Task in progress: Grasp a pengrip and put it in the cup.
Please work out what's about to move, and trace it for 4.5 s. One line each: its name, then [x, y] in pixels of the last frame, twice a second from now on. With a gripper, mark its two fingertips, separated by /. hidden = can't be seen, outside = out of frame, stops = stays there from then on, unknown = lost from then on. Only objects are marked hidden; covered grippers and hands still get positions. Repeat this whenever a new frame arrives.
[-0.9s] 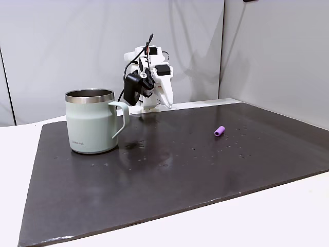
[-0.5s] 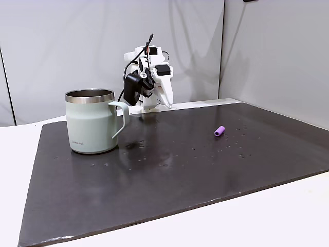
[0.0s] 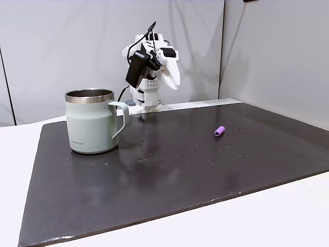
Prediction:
purple pen grip: [220, 131] [220, 131] [220, 131] [220, 131] [220, 131] [215, 130] [211, 114] [186, 62] [138, 49] [95, 45]
white robot gripper: [176, 90]/[178, 86] [191, 89]/[195, 85] [203, 98]/[215, 95] [210, 113]/[229, 114] [212, 130]/[231, 136] [213, 131]/[221, 133] [210, 113]/[216, 117] [186, 63]/[191, 64] [140, 49]/[142, 50] [99, 46]/[98, 47]

